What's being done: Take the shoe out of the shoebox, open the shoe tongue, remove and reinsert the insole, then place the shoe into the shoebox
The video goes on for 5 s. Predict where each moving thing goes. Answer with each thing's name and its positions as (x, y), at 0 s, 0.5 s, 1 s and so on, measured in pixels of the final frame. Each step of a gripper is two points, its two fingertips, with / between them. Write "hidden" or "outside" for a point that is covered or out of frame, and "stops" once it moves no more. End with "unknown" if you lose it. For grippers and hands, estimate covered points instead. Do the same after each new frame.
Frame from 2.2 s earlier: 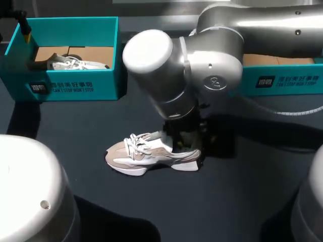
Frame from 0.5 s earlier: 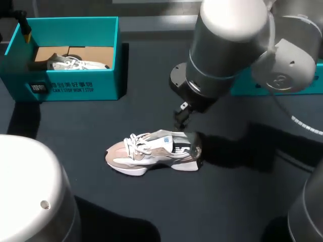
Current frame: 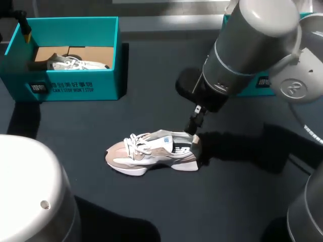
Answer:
robot's right gripper: (187, 134)/(198, 111) (189, 133)/(197, 110) (205, 138)/(207, 115) (206, 144)/(208, 119) (209, 149)/(211, 124) (210, 164)/(211, 140) (207, 165)/(209, 141) (201, 165)/(202, 142) (192, 165)/(191, 143) (184, 168)/(183, 147) (181, 168)/(181, 147)

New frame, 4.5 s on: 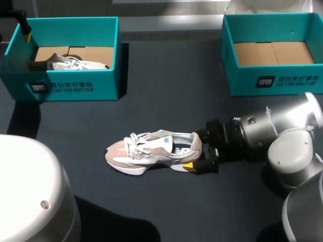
robot's left gripper: (27, 43)/(2, 43) (27, 43)/(2, 43) (27, 43)/(2, 43) (27, 43)/(2, 43) (44, 45)/(18, 49) (59, 50)/(31, 53) (63, 56)/(36, 65) (63, 56)/(43, 72) (76, 61)/(70, 80) (69, 61)/(77, 78) (72, 77)/(91, 89)

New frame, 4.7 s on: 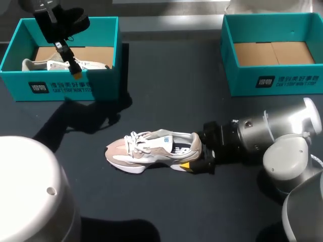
robot's left gripper: (68, 64)/(79, 79) (81, 90)/(104, 99) (94, 100)/(120, 107) (109, 116)/(136, 125) (127, 134)/(155, 141) (133, 134)/(162, 138) (142, 142)/(170, 144) (147, 142)/(175, 144) (141, 145)/(168, 149) (138, 144)/(156, 145) (140, 141)/(142, 141)

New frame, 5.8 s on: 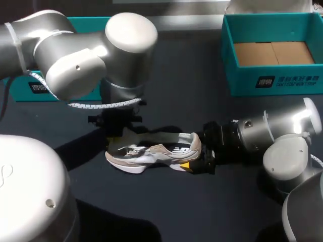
robot's left gripper: (111, 140)/(112, 140) (104, 151)/(115, 149) (109, 133)/(138, 134) (133, 118)/(157, 129) (161, 120)/(170, 133) (167, 127)/(167, 127) (167, 143)/(167, 143) (170, 146)/(170, 146) (167, 155)/(167, 156) (169, 152)/(164, 162) (171, 149)/(166, 165)

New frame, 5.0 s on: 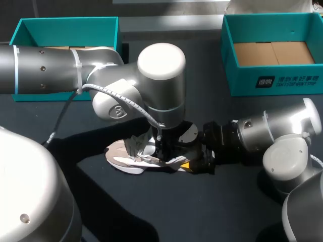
blue and black insole: (155, 153) (155, 152) (155, 150) (158, 147) (168, 144) (170, 144) (171, 144) (173, 140) (180, 131) (186, 116) (182, 115)
robot's left gripper: (171, 149)/(166, 165) (166, 157)/(166, 158) (162, 149)/(162, 150) (159, 141)/(159, 142) (174, 138)/(174, 138) (180, 136)/(176, 148) (180, 136)/(177, 148) (181, 142)/(180, 144) (188, 131)/(188, 132) (192, 113)/(191, 114) (188, 113)/(187, 114)

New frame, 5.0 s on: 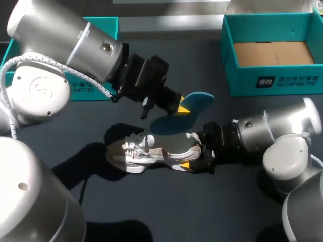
blue and black insole: (182, 115) (191, 98) (192, 94) (192, 89) (200, 94) (203, 96) stops
robot's left gripper: (188, 113)/(187, 114) (195, 89)/(195, 90) (196, 85)/(195, 85) (194, 69)/(194, 68) (205, 71)/(204, 71) (207, 74)/(207, 74) stops
robot's right gripper: (181, 168)/(181, 147) (181, 168)/(181, 147) (181, 168)/(181, 147) (181, 168)/(181, 147) (181, 168)/(181, 147) (181, 168)/(181, 147) (182, 168)/(183, 147) (188, 167)/(189, 145) (190, 165)/(190, 143) (193, 161)/(194, 138) (194, 160)/(196, 138)

